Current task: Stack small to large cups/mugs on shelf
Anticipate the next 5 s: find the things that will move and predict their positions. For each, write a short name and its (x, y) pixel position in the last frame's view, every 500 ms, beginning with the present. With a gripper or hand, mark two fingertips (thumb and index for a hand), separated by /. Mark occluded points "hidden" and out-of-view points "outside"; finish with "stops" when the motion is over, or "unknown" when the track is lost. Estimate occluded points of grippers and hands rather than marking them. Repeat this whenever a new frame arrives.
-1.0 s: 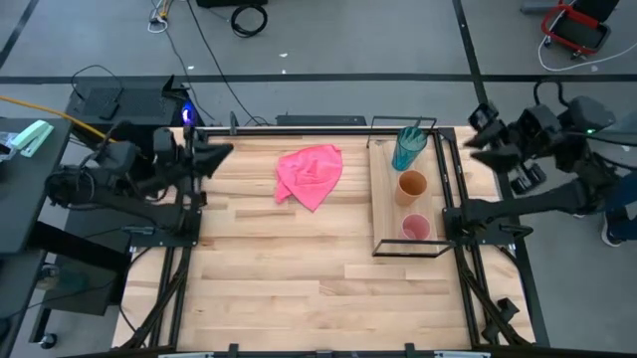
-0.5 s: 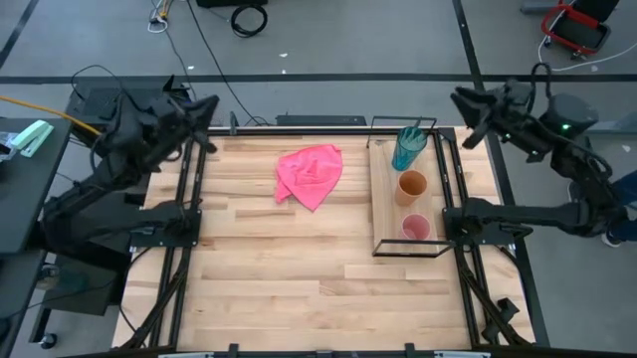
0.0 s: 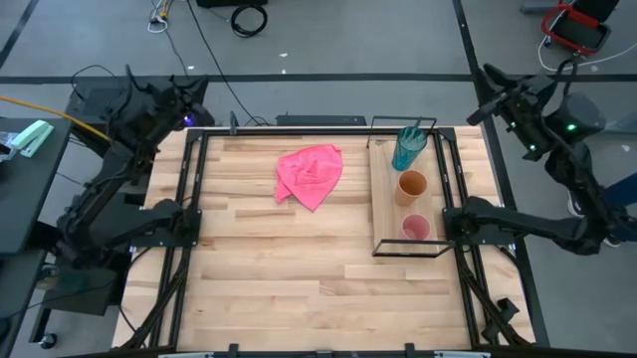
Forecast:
left robot hand: (213, 120)/(206, 81) (199, 130)/(195, 82) (176, 152)/(169, 100) (155, 176)/(143, 121) (137, 196)/(120, 139) (145, 191)/(128, 138) (186, 167)/(172, 129) (205, 168)/(193, 131) (213, 170)/(201, 134) (216, 172)/(204, 135) (218, 174)/(207, 136)
right robot hand: (469, 121)/(485, 66) (473, 134)/(489, 82) (500, 150)/(520, 95) (534, 172)/(558, 115) (562, 190)/(588, 132) (538, 181)/(563, 126) (474, 159)/(492, 112) (444, 161)/(454, 125) (432, 164)/(440, 131) (430, 165)/(440, 133) (428, 166)/(439, 134)
robot's left gripper: (207, 75)/(208, 76) (200, 73)/(201, 74) (155, 95)/(156, 96) (141, 114)/(143, 115) (120, 136)/(122, 136) (126, 134)/(128, 135) (173, 123)/(175, 123) (197, 129)/(198, 129) (208, 136)/(209, 136) (210, 139)/(211, 140) (211, 141)/(213, 141)
robot's right gripper: (474, 69)/(481, 65) (479, 89)/(486, 85) (518, 83)/(525, 77) (560, 109)/(565, 103) (587, 135)/(592, 130) (564, 124)/(569, 120) (489, 113)/(495, 111) (451, 124)/(456, 123) (438, 133)/(443, 133) stops

